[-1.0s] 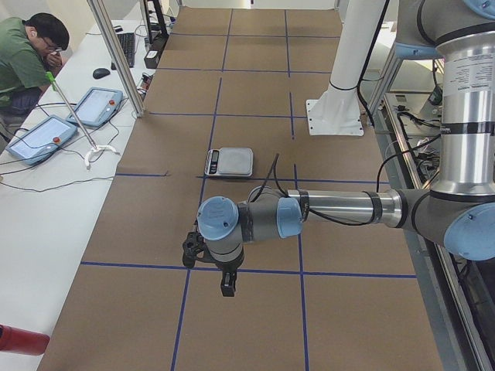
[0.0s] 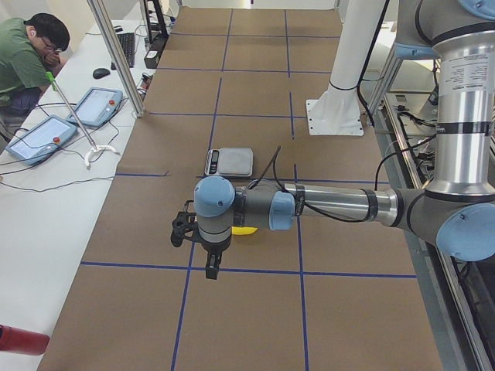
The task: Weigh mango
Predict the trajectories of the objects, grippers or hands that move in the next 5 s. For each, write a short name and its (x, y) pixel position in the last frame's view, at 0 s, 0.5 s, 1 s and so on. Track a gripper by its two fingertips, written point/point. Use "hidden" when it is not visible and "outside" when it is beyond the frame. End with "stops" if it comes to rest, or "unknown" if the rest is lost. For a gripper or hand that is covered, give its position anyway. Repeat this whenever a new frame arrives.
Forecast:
yellow mango: (243, 226) (243, 226) (243, 226) (243, 226) (243, 225) (235, 205) (220, 165) (221, 156) (227, 155) stops
black robot gripper: (211, 279)/(213, 272) (221, 263)/(223, 256) (231, 248)/(233, 240) (239, 235)/(241, 226) (241, 234)/(242, 225) (233, 214)/(234, 206) (217, 175)/(218, 167) (219, 166)/(219, 158) (225, 163)/(225, 156) (223, 161)/(222, 154) (212, 158)/(213, 152)

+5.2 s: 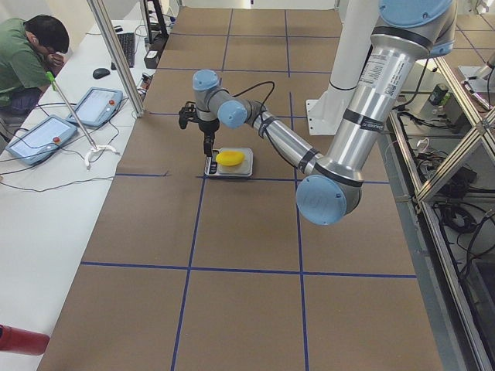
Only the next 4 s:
black robot gripper: (208, 157)/(210, 151) (196, 194)/(199, 188) (190, 227)/(194, 220) (197, 248)/(202, 242) (204, 270)/(210, 264) (208, 281)/(213, 276) stops

